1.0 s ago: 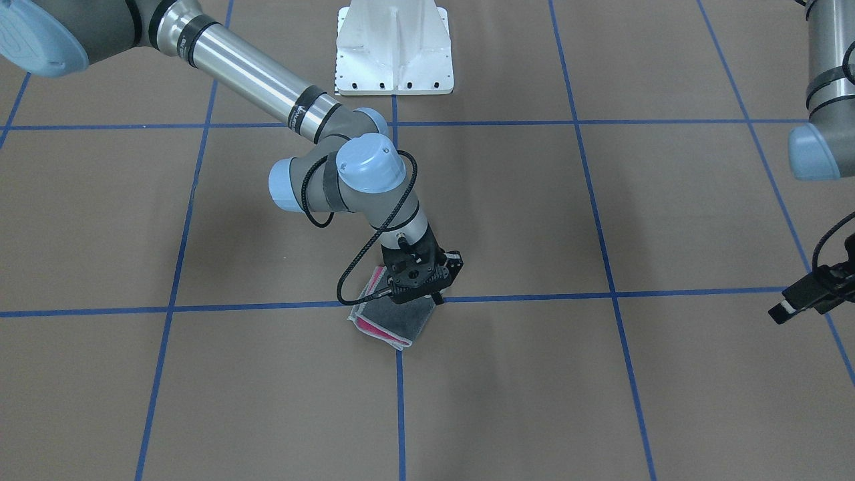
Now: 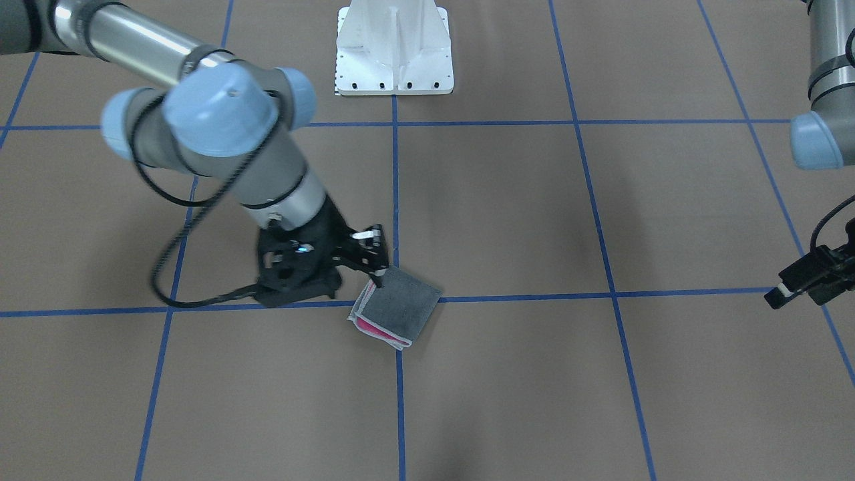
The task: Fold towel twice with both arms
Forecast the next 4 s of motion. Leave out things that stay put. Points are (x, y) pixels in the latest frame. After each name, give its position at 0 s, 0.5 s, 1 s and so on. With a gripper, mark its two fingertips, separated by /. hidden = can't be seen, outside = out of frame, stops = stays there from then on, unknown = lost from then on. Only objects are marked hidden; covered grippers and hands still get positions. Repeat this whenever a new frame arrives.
robot's left gripper: (823, 294)/(777, 291) outside/(846, 247) outside outside outside stops
robot's right gripper: (304, 275)/(246, 292) (68, 261)/outside outside outside outside outside stops

